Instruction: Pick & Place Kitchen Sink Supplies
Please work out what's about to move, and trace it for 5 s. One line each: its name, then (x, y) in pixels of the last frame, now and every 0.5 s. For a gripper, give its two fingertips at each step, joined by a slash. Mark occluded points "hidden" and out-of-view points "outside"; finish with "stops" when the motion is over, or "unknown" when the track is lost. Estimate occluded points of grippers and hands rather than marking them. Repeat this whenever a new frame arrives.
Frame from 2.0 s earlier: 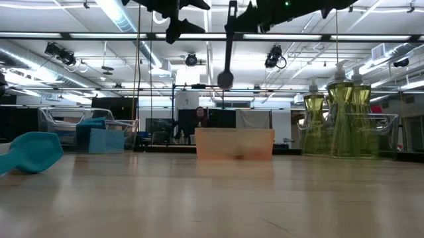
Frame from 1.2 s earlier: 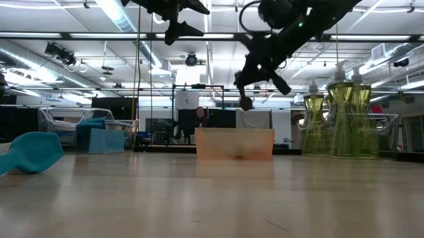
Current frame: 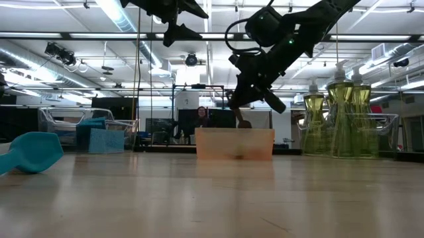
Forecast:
dark red dish brush: (240, 116) (240, 116) (239, 116) (239, 117) (239, 147) (238, 154) stops
robot's left gripper: (201, 34)/(208, 14) (182, 37)/(186, 20) (157, 39)/(157, 21) (141, 49)/(142, 32) (140, 49)/(143, 32) (140, 49)/(143, 32) (140, 43)/(140, 22) (140, 27)/outside outside outside (70, 6)/outside
robot's right gripper: (231, 107)/(230, 106) (230, 107)/(229, 106) (230, 105)/(229, 104) (230, 105)/(229, 104) (232, 109)/(228, 101) (234, 111)/(231, 100) (223, 96)/(220, 87) (215, 59)/(219, 65) (213, 46)/(216, 57) (214, 43)/(216, 54) (218, 49)/(219, 60)

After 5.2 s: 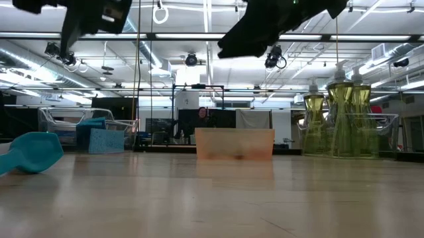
teal dish brush: (28, 154) (28, 154) (28, 154) (33, 150) (56, 131) (80, 111) (122, 91) (190, 70) (213, 59) (222, 58) (220, 82)
robot's left gripper: (68, 40)/outside (89, 96)/outside (82, 129)/outside (70, 158)/outside (42, 163)/(6, 164) (32, 155)/(25, 155) (121, 83)/(117, 82) (179, 70)/(177, 70) (212, 61)/(211, 61) (217, 55)/(217, 55) (216, 78)/(217, 77)
robot's right gripper: (219, 48)/(219, 58) (273, 13)/(267, 24) outside outside outside outside outside outside outside/(294, 6) (284, 12)/(286, 19) (274, 14)/(278, 19)

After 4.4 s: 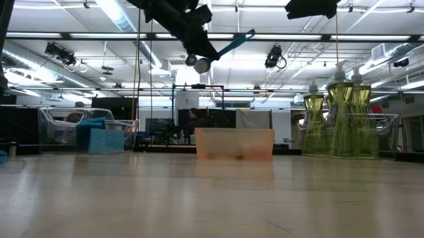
teal dish brush: (222, 53) (221, 77) (221, 99) (222, 111) (223, 125) (227, 145) stops
robot's left gripper: (218, 55)/(218, 54) (215, 72)/(216, 71) (223, 99)/(224, 98) (228, 108)/(230, 106) (222, 114)/(226, 111) (220, 115)/(231, 105) (220, 76)/(228, 62) (193, 45)/(195, 30) (128, 43)/(115, 22) (62, 67)/(36, 46) (31, 79)/(1, 62)
robot's right gripper: (286, 9)/(289, 16) (274, 13)/(277, 19) (274, 14)/(278, 20) (274, 16)/(279, 21) (274, 16)/(279, 21) (274, 16)/(279, 21) (274, 15)/(278, 20) (273, 12)/(276, 18) (273, 12)/(276, 18) (272, 10)/(275, 16) (271, 7)/(274, 14)

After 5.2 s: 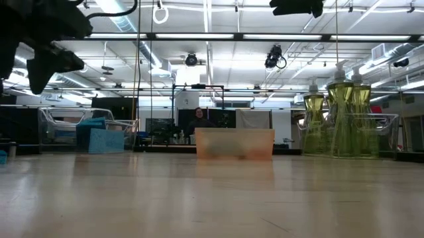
blue sponge: (2, 157) (2, 157) (2, 157) (2, 157) (2, 157) (1, 157) (3, 152) (9, 142) (15, 133) (50, 92) (82, 70)
robot's left gripper: (36, 86)/(6, 71) (11, 104)/outside (26, 106)/(22, 100) outside outside outside outside outside outside (60, 83)/(60, 83) (96, 47)/(97, 47)
robot's right gripper: (271, 6)/(274, 14) (270, 5)/(273, 13) (270, 5)/(273, 13) (270, 5)/(273, 12) (270, 2)/(272, 10) (270, 2)/(272, 11) (270, 3)/(272, 10) (270, 2)/(272, 10) (270, 2)/(272, 9) outside/(271, 6) outside/(270, 3)

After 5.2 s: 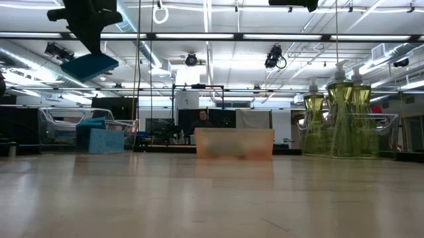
blue sponge: (89, 67) (84, 71) (88, 74) (92, 77) (96, 80) (94, 99) (84, 113) (85, 123) (91, 129) (97, 134) (100, 137)
blue sponge: (107, 141) (107, 141) (107, 141) (107, 141) (107, 141) (107, 141) (107, 141) (107, 141) (108, 144) (110, 147) (111, 148)
blue sponge: (91, 134) (91, 134) (91, 134) (91, 134) (91, 134) (91, 134) (91, 134) (91, 134) (95, 137) (99, 141) (101, 142)
robot's left gripper: (96, 50)/(96, 50) (91, 55)/(91, 55) (94, 58)/(94, 59) (97, 62)/(97, 62) (100, 66)/(101, 66) (99, 81)/(99, 81) (90, 96)/(91, 97) (88, 95)/(96, 98) (91, 100)/(104, 100) (91, 100)/(104, 100) (108, 91)/(119, 87)

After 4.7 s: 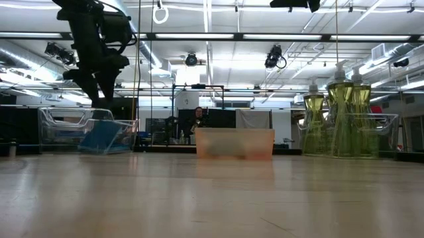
robot's left gripper: (96, 100)/(108, 98) (127, 78)/(133, 72) (157, 49)/(158, 48) (169, 23)/(169, 23) stops
robot's right gripper: outside/(271, 6) outside/(267, 10) (266, 8)/(267, 17) (268, 11)/(268, 18) (268, 10)/(268, 10) outside outside (296, 34)/(296, 34) (318, 48)/(318, 48) (332, 60)/(332, 61) (340, 63)/(339, 63)

